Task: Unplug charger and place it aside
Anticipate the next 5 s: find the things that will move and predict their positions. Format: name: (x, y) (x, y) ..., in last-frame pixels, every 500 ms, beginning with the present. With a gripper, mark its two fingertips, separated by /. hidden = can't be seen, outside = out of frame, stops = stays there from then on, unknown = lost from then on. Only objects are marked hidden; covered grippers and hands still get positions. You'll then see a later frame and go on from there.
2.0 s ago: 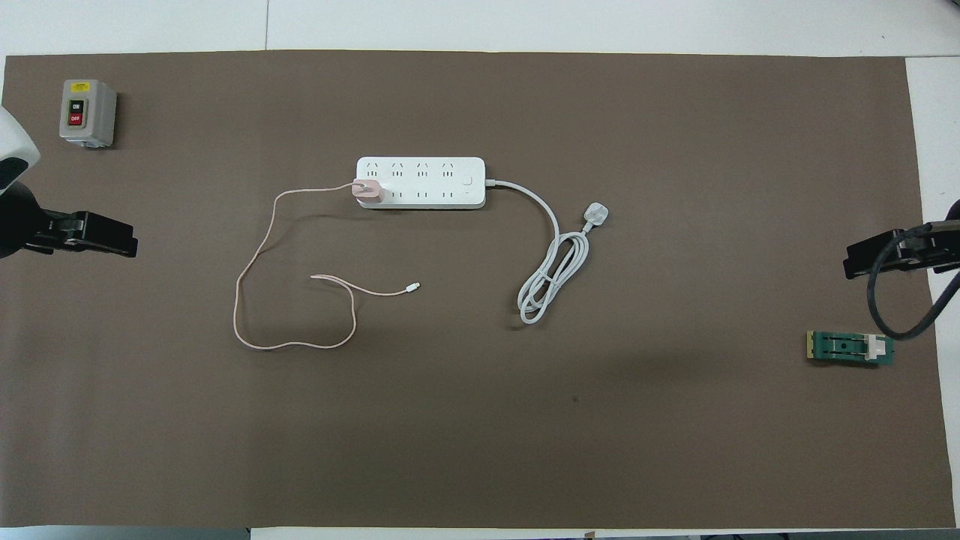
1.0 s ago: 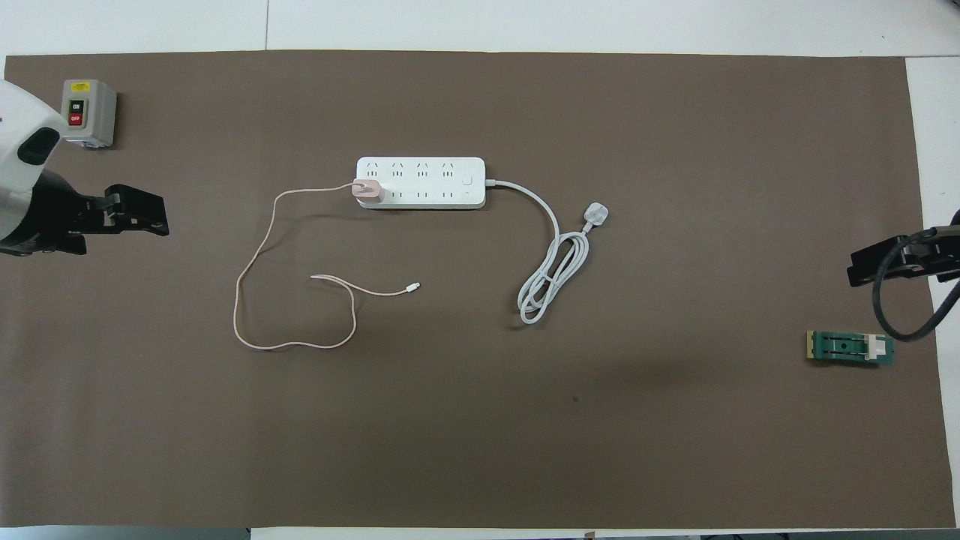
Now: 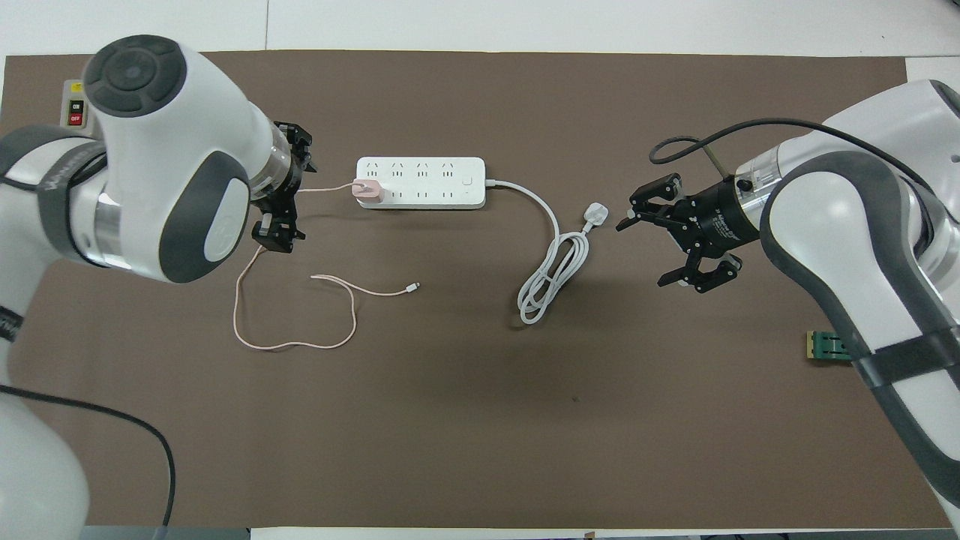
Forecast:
pink charger with cable: (367, 191) (367, 191) (367, 191) hidden hidden hidden hidden hidden hidden (365, 191) (345, 196)
robot's left gripper: (302, 173)/(289, 235) (360, 151)/(361, 207) (369, 166)/(369, 219) (368, 171)/(367, 222) (372, 183)/(370, 213) (372, 183)/(370, 201) (372, 183)/(370, 201) (372, 183)/(370, 201) (372, 183)/(370, 201) (369, 182)/(366, 200) (350, 185)/(346, 204)
robot's right gripper: (664, 278)/(625, 229) (594, 253)/(575, 199) (519, 230)/(511, 178) (470, 210)/(467, 161) (460, 211)/(456, 162) (464, 208)/(459, 159) stops

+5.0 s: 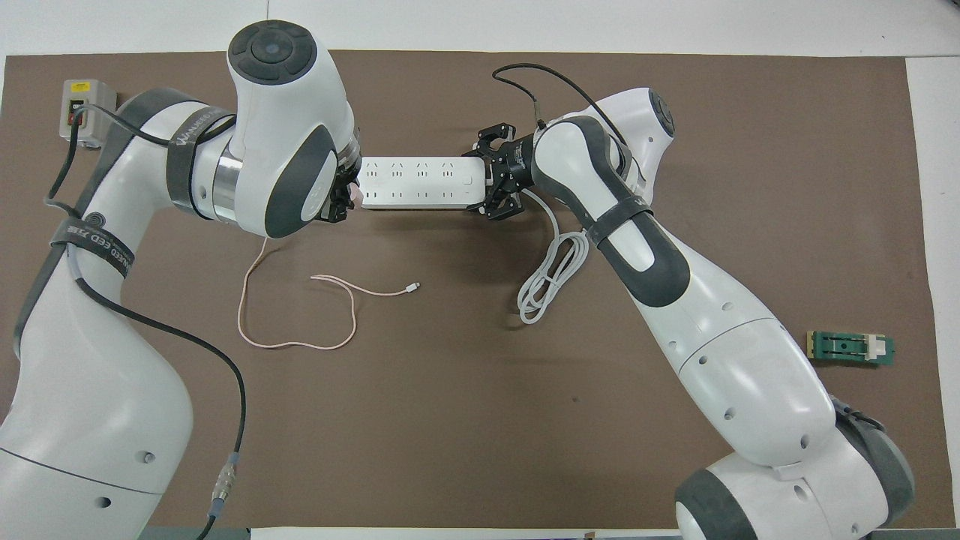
pink charger with cable: (348, 195) (321, 209) (289, 229) (254, 252) (219, 276) (194, 294) (186, 292) stops
robot's left gripper: (350, 185)/(346, 204) (337, 196)/(323, 212) (255, 236)/(232, 242) (213, 257)/(191, 258) (225, 279)/(205, 279) (203, 295)/(178, 296) (144, 292)/(87, 295) (100, 259)/(32, 271) (68, 243)/outside (100, 247)/(22, 262) (104, 251)/(25, 261)
robot's right gripper: (470, 206)/(465, 161) (453, 208)/(448, 159) (456, 203)/(450, 153) (507, 194)/(494, 138) (596, 213)/(570, 153) (736, 232)/(681, 183) (855, 213)/(782, 194) outside/(887, 214) outside/(875, 249) (955, 242)/(868, 245) (955, 242)/(867, 246)

